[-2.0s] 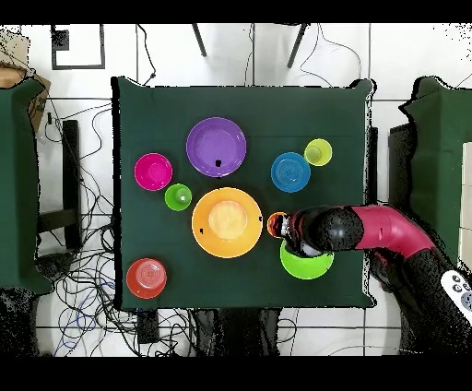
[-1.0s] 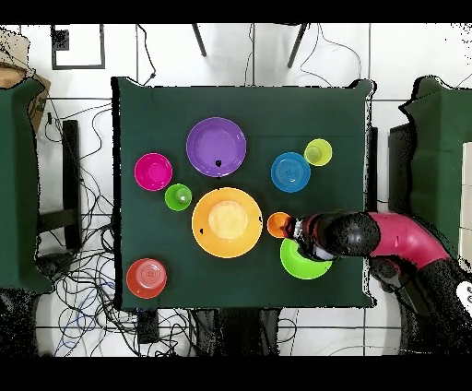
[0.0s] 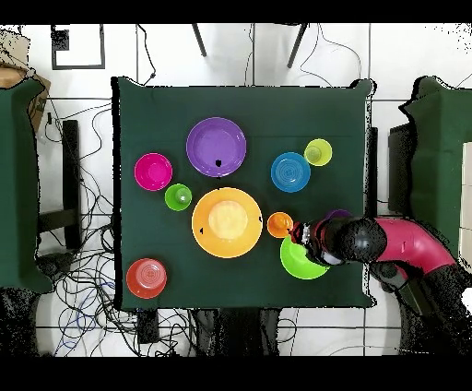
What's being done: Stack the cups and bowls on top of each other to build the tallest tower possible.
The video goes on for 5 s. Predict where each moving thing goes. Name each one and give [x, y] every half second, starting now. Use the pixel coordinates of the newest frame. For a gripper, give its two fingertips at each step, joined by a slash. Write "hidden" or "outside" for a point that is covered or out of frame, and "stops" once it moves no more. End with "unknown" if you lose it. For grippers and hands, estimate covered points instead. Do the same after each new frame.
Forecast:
gripper: [295, 232]/[308, 235] [299, 238]/[312, 239] [296, 236]/[309, 234] [292, 234]/[305, 230] [289, 230]/[301, 225] [289, 229]/[301, 222] [290, 230]/[301, 221] [287, 227]/[297, 218] stops

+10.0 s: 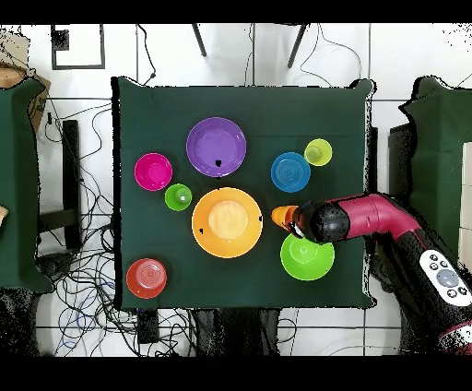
small orange cup: [286, 218] [282, 221] [279, 220] [278, 224] [277, 230] [278, 230] [279, 230] [280, 229] [281, 228] [280, 230] [278, 234]
gripper: [295, 223]/[304, 213] [289, 224]/[298, 214] [278, 223]/[287, 213] [280, 226]/[288, 217] [283, 222]/[283, 222] [283, 223]/[283, 223] [286, 224]/[286, 224] [287, 223]/[287, 223] [290, 220]/[290, 220] [288, 222]/[288, 222] [286, 227]/[286, 227]

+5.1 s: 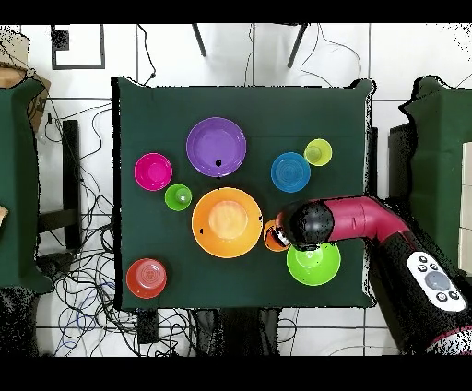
small orange cup: [277, 235] [278, 241] [280, 241] [283, 238] [284, 236] [284, 236] [281, 235] [274, 242] [275, 248] stops
gripper: [286, 229]/[286, 229] [288, 235]/[288, 235] [291, 233]/[291, 233] [294, 230]/[294, 230] [295, 229]/[295, 229] [297, 228]/[297, 228] [291, 229]/[291, 229] [285, 235]/[285, 235] [288, 241]/[288, 241] stops

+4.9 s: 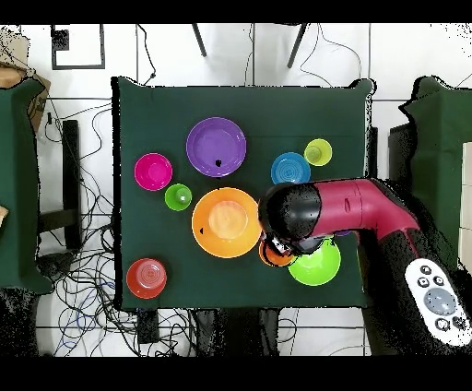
small orange cup: [277, 249] [276, 247] [278, 242] [276, 241] [271, 243] [266, 249] [268, 250] [273, 255] [271, 254] [257, 248] [243, 241]
gripper: [289, 241]/[289, 241] [290, 238]/[290, 238] [292, 234]/[292, 234] [290, 234]/[290, 234] [281, 238]/[281, 238] [277, 244]/[277, 244] [279, 248]/[279, 248] [287, 253]/[287, 253] [286, 252]/[286, 252] [269, 242]/[269, 242] [258, 234]/[258, 234]

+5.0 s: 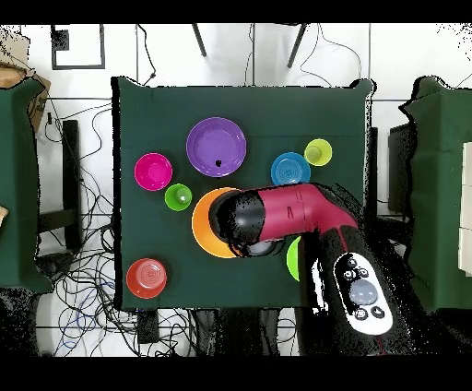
small orange cup: [243, 241] [242, 239] [243, 239] [239, 239] [232, 241] [231, 243] [229, 241] [226, 237] [224, 234] [226, 235] [228, 235]
gripper: [259, 235]/[259, 235] [257, 233]/[257, 233] [257, 235]/[257, 235] [254, 235]/[254, 235] [247, 237]/[247, 237] [243, 239]/[243, 239] [241, 236]/[241, 236] [238, 235]/[238, 235] [237, 232]/[237, 232] [239, 234]/[239, 234] [241, 235]/[241, 235]

